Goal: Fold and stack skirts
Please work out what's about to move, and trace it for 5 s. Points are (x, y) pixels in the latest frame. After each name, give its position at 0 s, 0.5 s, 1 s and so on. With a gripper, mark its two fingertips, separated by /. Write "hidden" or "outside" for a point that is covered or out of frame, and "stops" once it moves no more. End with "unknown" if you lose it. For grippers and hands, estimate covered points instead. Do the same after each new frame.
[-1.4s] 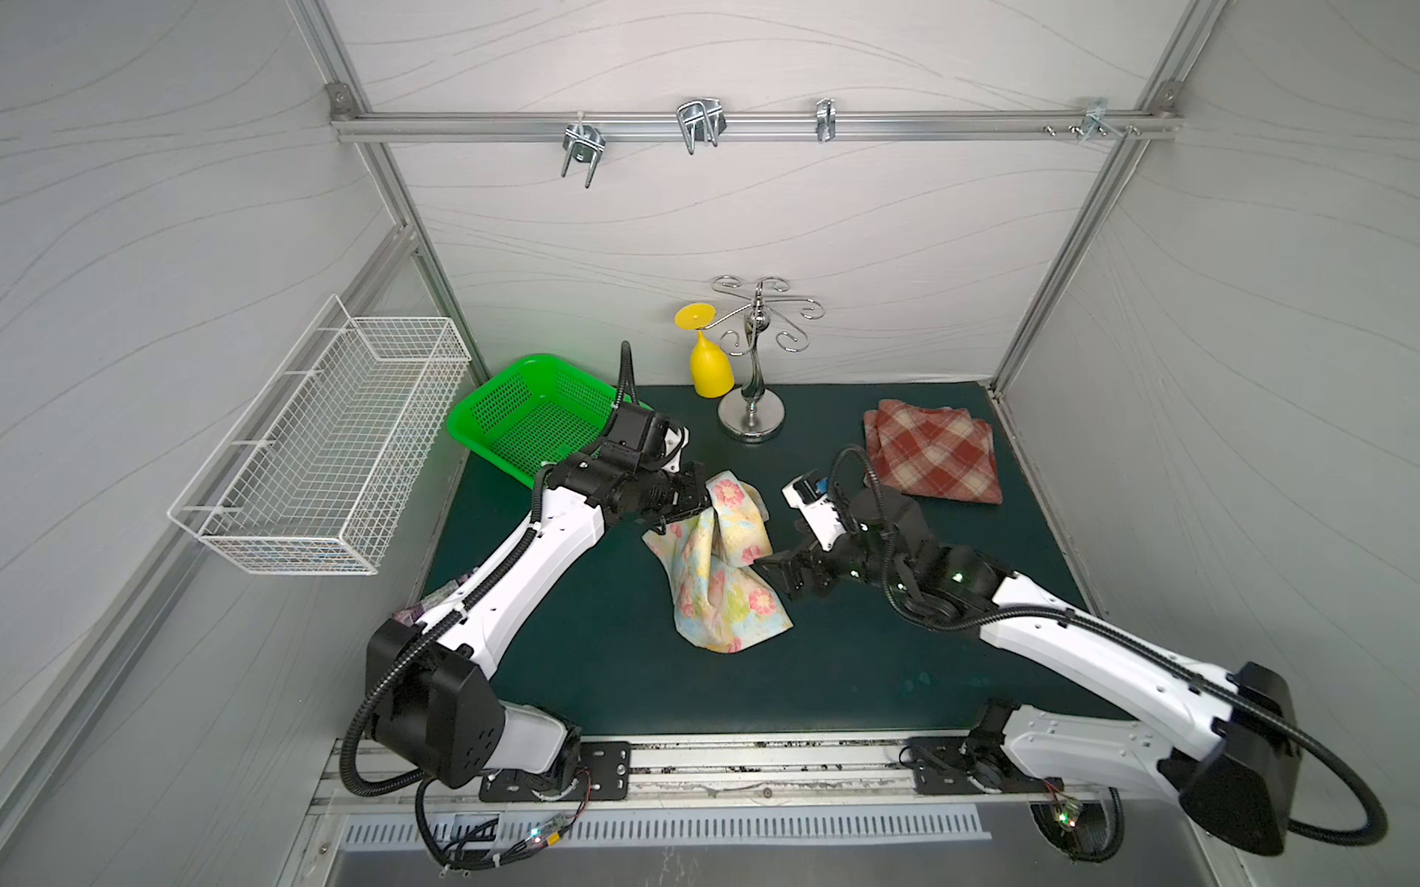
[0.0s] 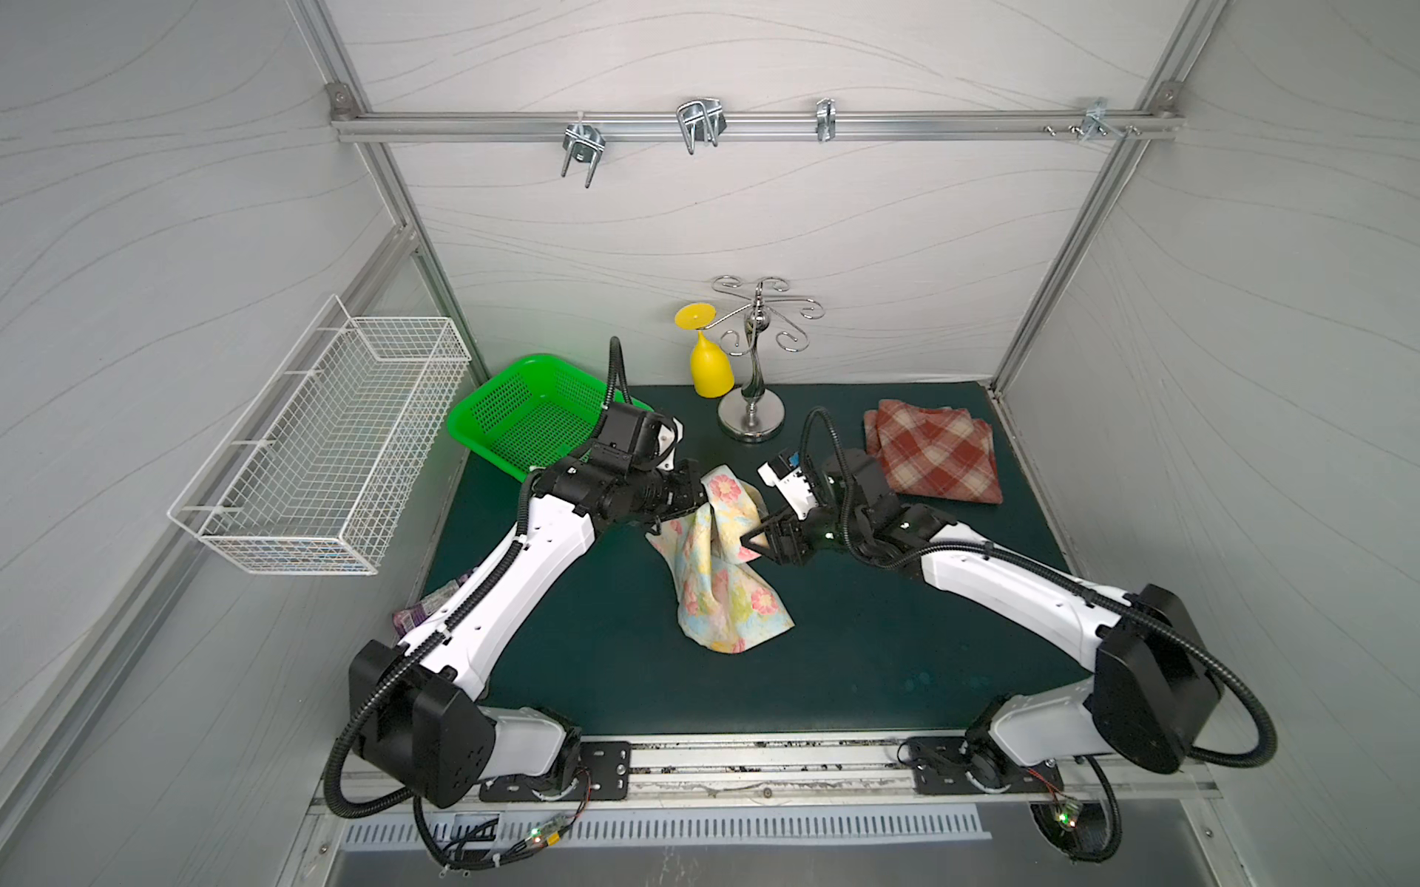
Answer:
pastel floral skirt: (723, 565) (728, 559) (744, 550) (770, 543) (788, 563) (804, 565) (813, 574) (813, 580) (812, 581) (806, 566) (784, 481)
left gripper: (706, 501)/(706, 495) (708, 500)/(708, 490) (706, 512)/(705, 499) (701, 532)/(699, 514) (717, 526)/(712, 508) (730, 551)/(725, 536) (764, 558)/(758, 543) (781, 539)/(776, 526) (773, 537)/(772, 528) (762, 510)/(763, 504) (726, 415)/(727, 407)
right gripper: (741, 537)/(766, 559) (767, 496)/(779, 510) (807, 468)/(812, 477) (845, 459)/(850, 468) (856, 457)/(861, 466) (893, 470)/(898, 479) (915, 513)/(918, 524) (908, 548)/(912, 557) (902, 554)/(907, 563) (896, 524)/(900, 532) (882, 436)/(886, 443)

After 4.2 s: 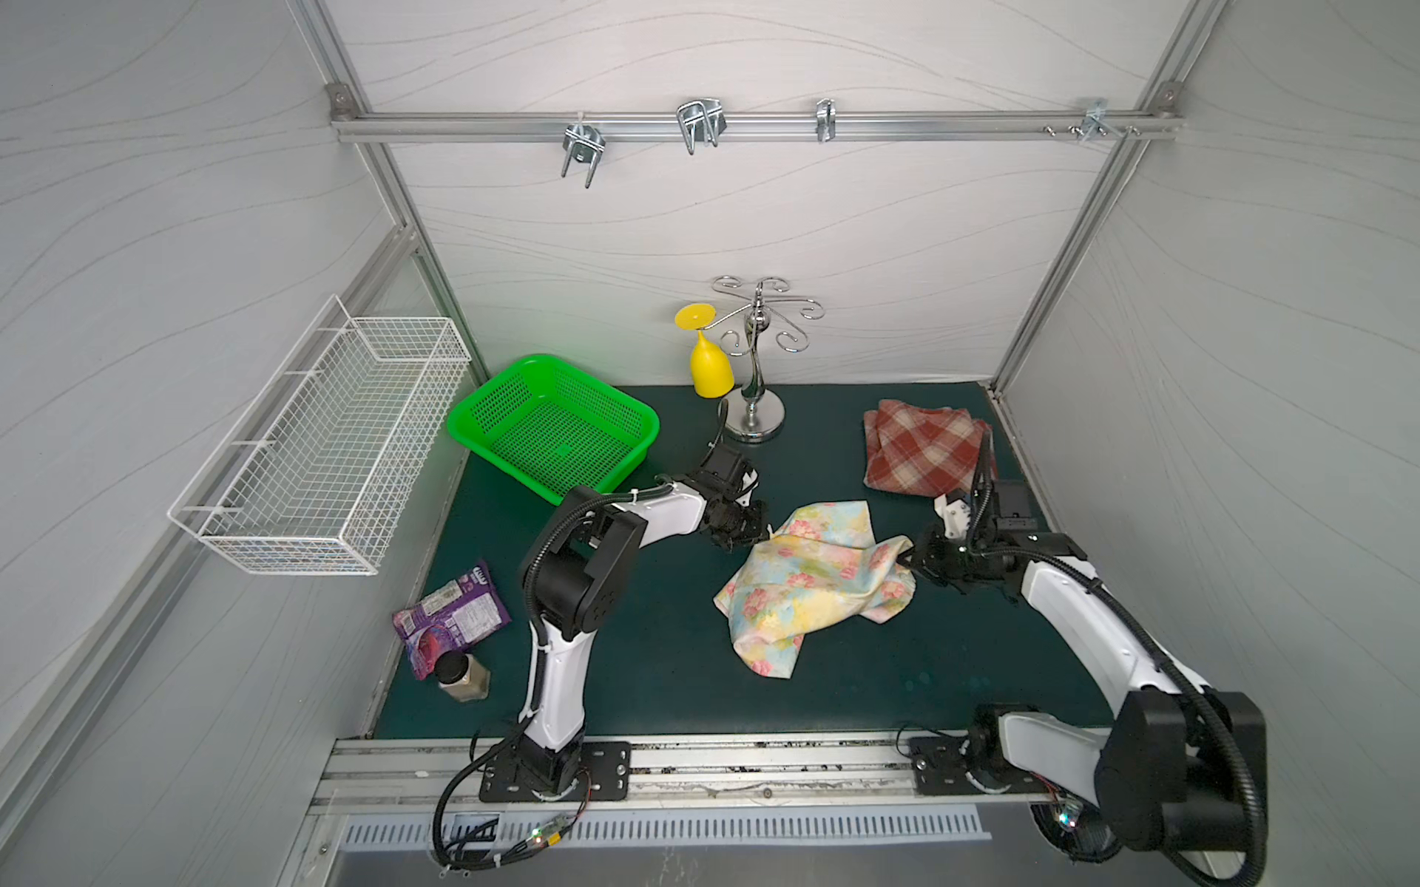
pastel floral skirt: (812, 581) (801, 552) (771, 430) (758, 459) (741, 548) (730, 601) stops
left gripper: (768, 539)/(768, 532) (757, 486)/(759, 479) (702, 365)/(702, 356) (680, 424)/(680, 416) (653, 552)/(653, 542) (643, 605)/(648, 577) (680, 558)/(676, 528) (716, 511)/(704, 480) (727, 475)/(718, 452) (730, 466)/(721, 446) (722, 506)/(709, 475)
right gripper: (901, 554)/(905, 563) (892, 497)/(896, 506) (874, 393)/(878, 400) (868, 434)/(871, 440) (847, 572)/(851, 583) (810, 577)/(834, 599) (801, 530)/(826, 553) (793, 484)/(817, 507) (788, 454)/(810, 466) (786, 450)/(808, 461) (767, 546)/(789, 557)

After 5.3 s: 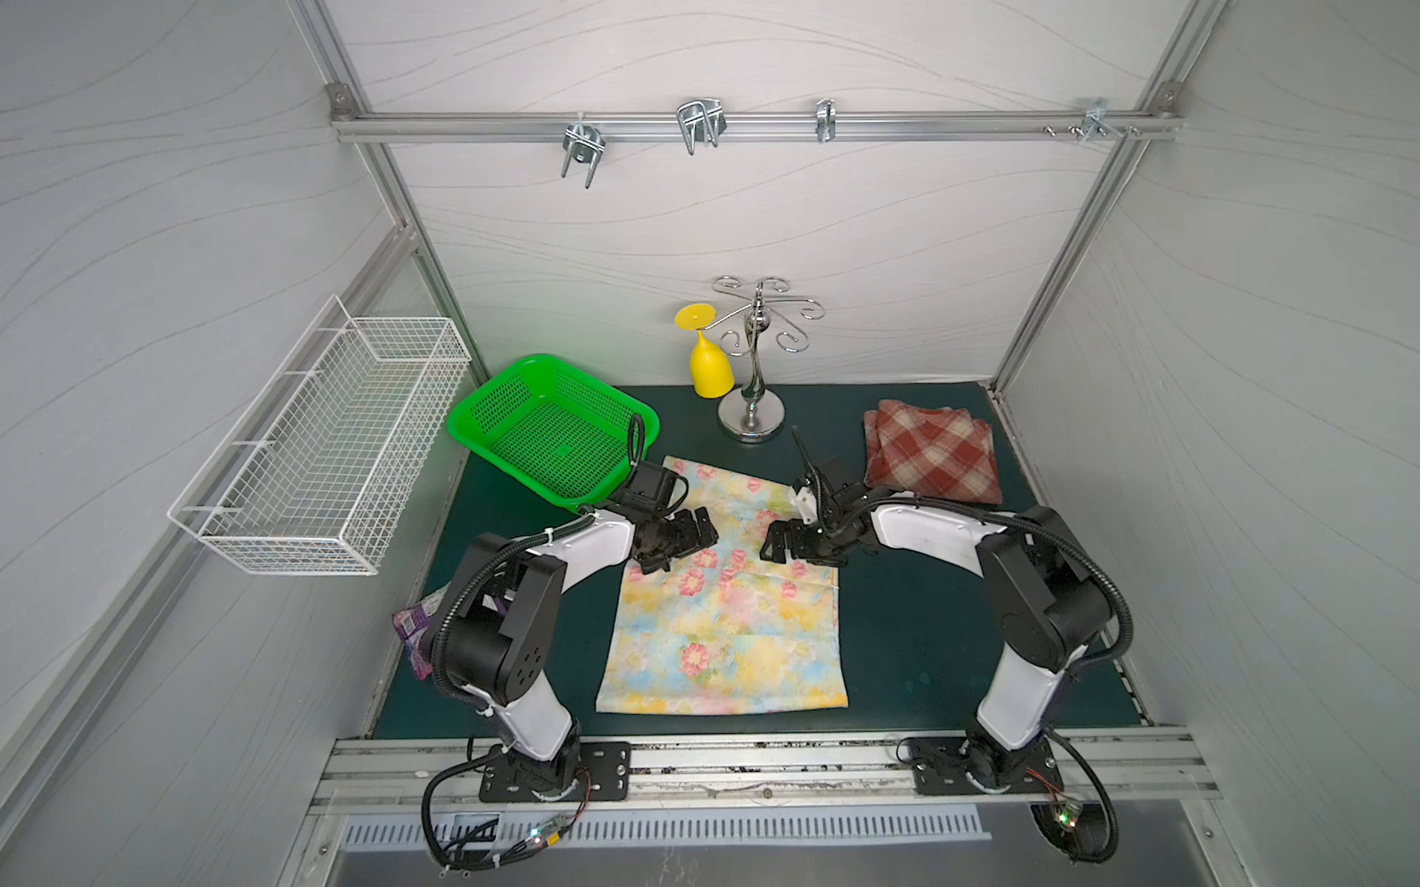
pastel floral skirt: (728, 597) (730, 577) (740, 561) (748, 548) stops
left gripper: (714, 541)/(703, 510) (730, 506)/(717, 477) (723, 496)/(708, 466) (714, 501)/(698, 470) (700, 568)/(684, 537) (690, 592)/(675, 560) (688, 581)/(672, 550) (691, 609)/(671, 579) (690, 628)/(667, 600) (684, 633)/(661, 605) (684, 612)/(663, 584)
right gripper: (761, 554)/(783, 563) (761, 521)/(783, 530) (772, 510)/(793, 523) (783, 515)/(803, 531) (794, 586)/(814, 603) (791, 624)/(810, 641) (774, 628)/(792, 650) (769, 634)/(787, 655) (769, 641)/(787, 663) (781, 639)/(797, 663) (784, 625)/(797, 650)

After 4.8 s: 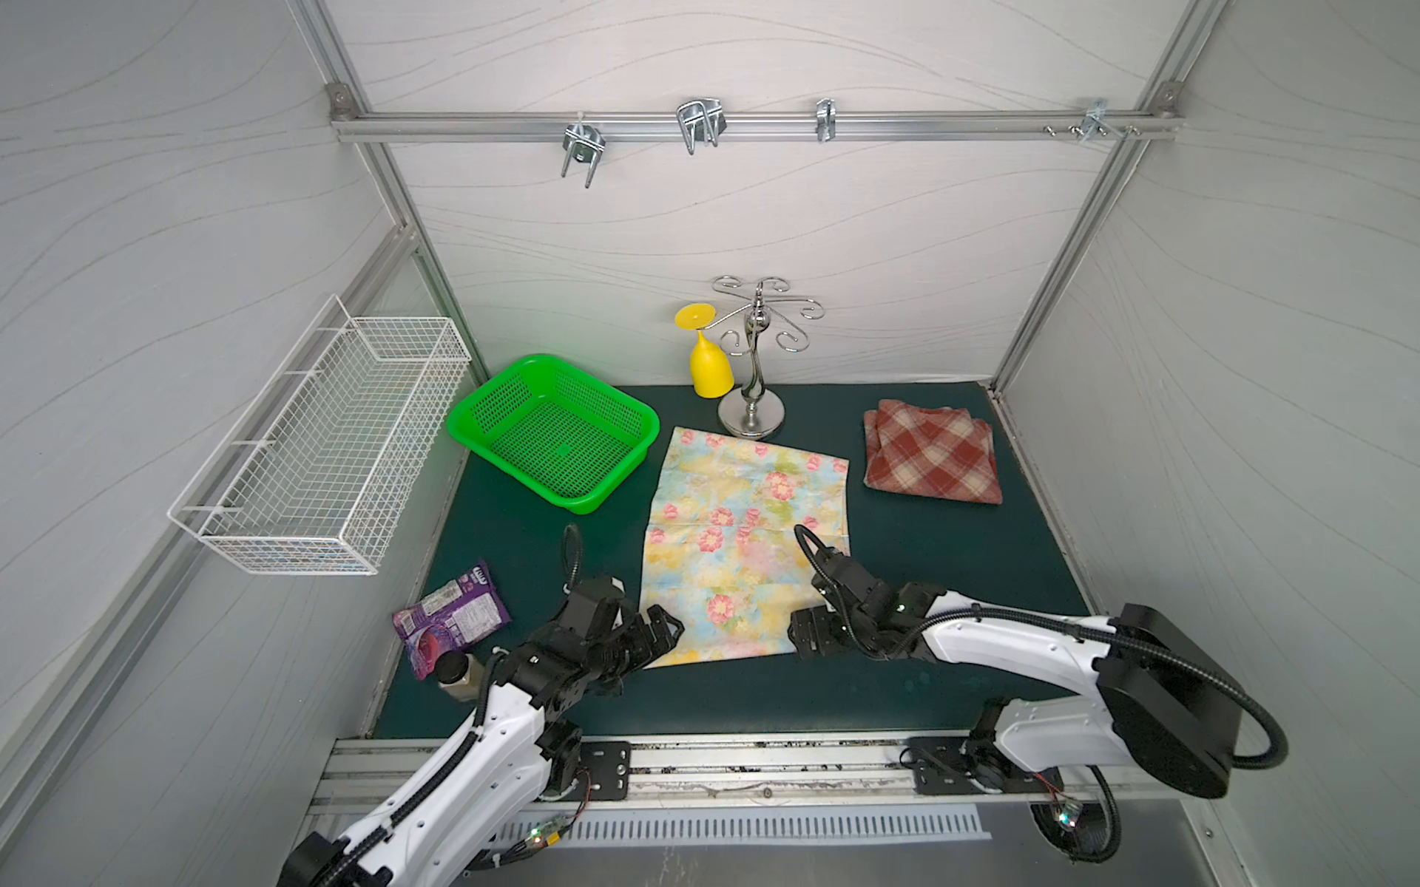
left gripper: (679, 634)/(657, 605) (693, 591)/(674, 561) (715, 577)/(697, 546) (712, 559)/(695, 530) (680, 561)/(664, 533) (656, 571)/(638, 542) (645, 614)/(626, 585) (637, 623)/(617, 599) (626, 629)/(617, 613) (619, 630)/(615, 621) (600, 602)/(598, 593)
right gripper: (790, 630)/(803, 652) (779, 623)/(792, 649) (779, 630)/(792, 653) (774, 633)/(788, 657) (747, 642)/(766, 667) (753, 638)/(776, 666) (773, 649)/(799, 678) (774, 648)/(799, 674) (777, 651)/(797, 671) (781, 654)/(792, 665) (772, 667)/(781, 676)

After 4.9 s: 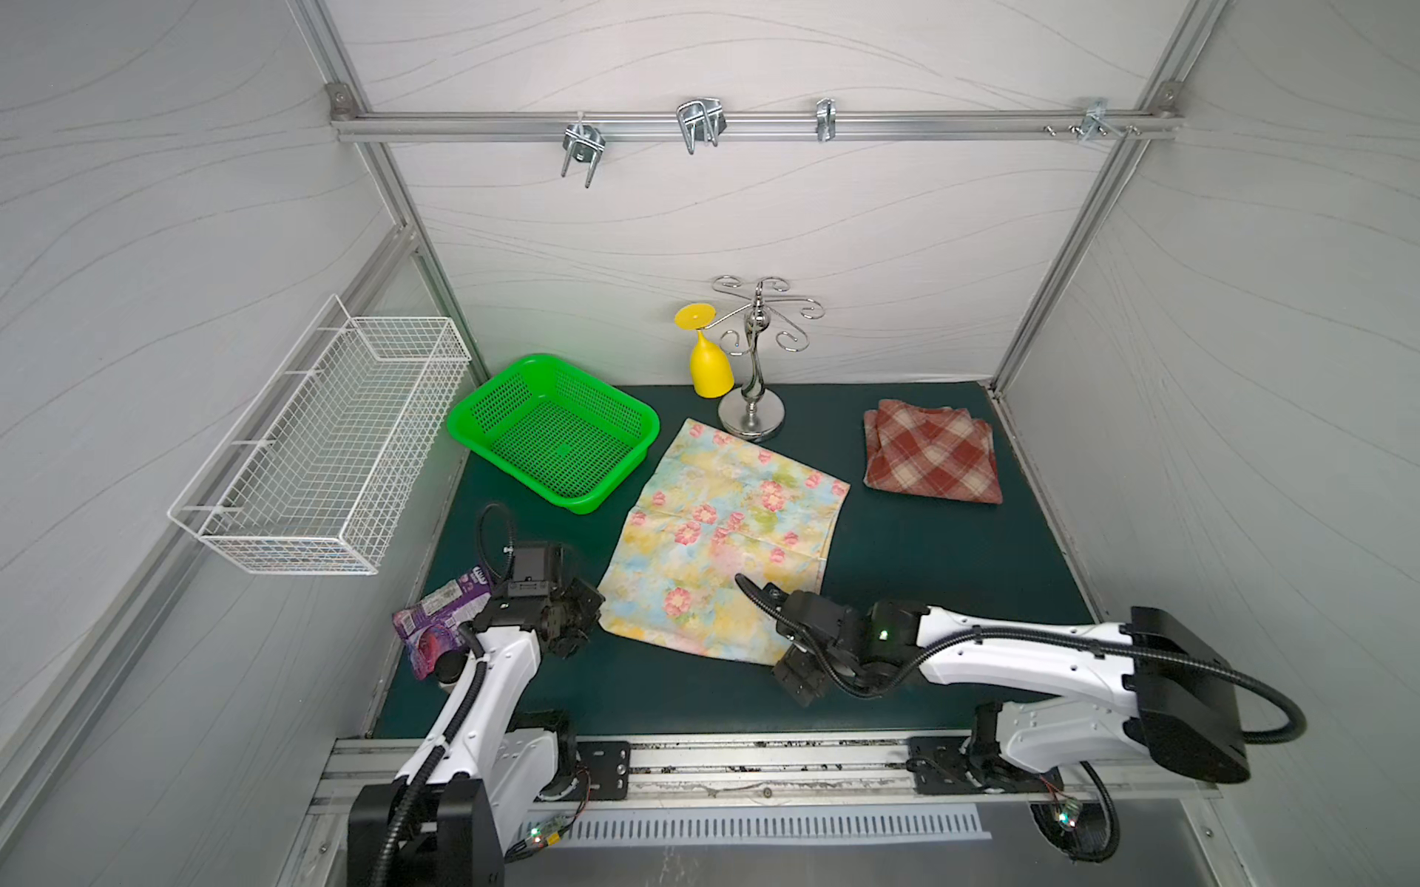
left gripper: (601, 605)/(599, 597) (597, 590)/(595, 581) (588, 588)/(588, 579) (586, 581)/(583, 572) (575, 572)/(575, 563) (557, 565)/(555, 557) (559, 554)/(557, 548) (585, 504)/(582, 497) (610, 472)/(608, 465) (637, 452)/(635, 446) (661, 443)/(659, 437)
right gripper: (777, 665)/(785, 674) (754, 676)/(763, 685) (757, 674)/(766, 681) (754, 674)/(763, 681) (728, 681)/(737, 687) (708, 685)/(717, 692) (712, 687)/(721, 694) (760, 635)/(767, 643) (788, 599)/(795, 608) (803, 574)/(810, 583) (814, 565)/(819, 574)

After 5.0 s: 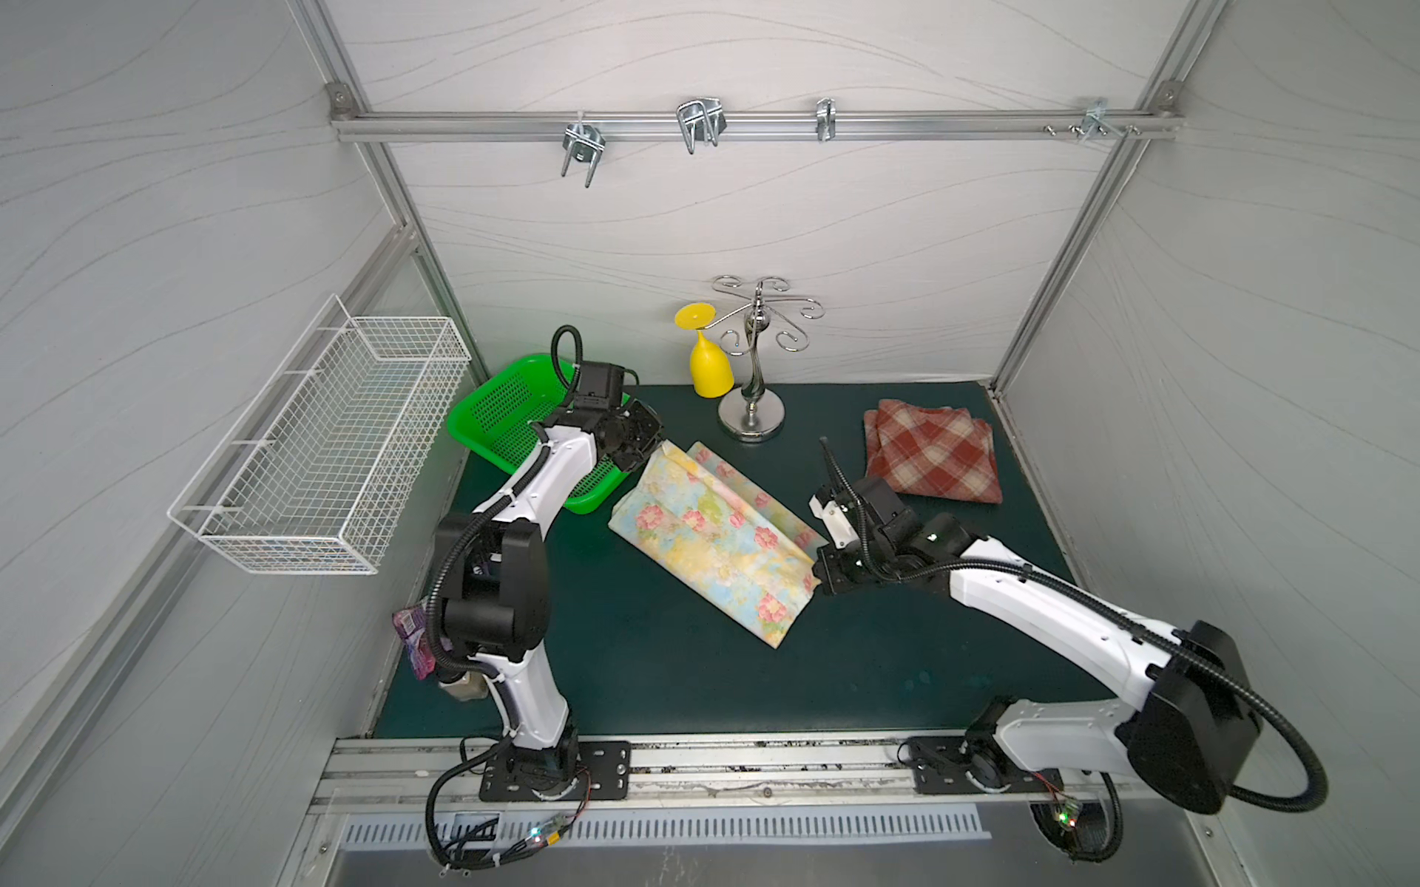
left gripper: (661, 443)/(659, 437) (674, 452)/(674, 443) (672, 450)/(674, 441) (674, 452)/(677, 443) (672, 448)/(683, 424) (666, 468)/(677, 446) (668, 490)/(686, 463) (668, 496)/(687, 469) (668, 499)/(690, 468) (661, 521)/(688, 488) (661, 539)/(688, 506)
right gripper: (814, 565)/(819, 574) (828, 561)/(832, 568) (825, 554)/(830, 561) (828, 550)/(832, 557) (816, 534)/(834, 548) (814, 526)/(832, 539) (821, 541)/(832, 550) (823, 548)/(834, 557) (801, 530)/(819, 543) (779, 550)/(799, 565) (783, 559)/(803, 570)

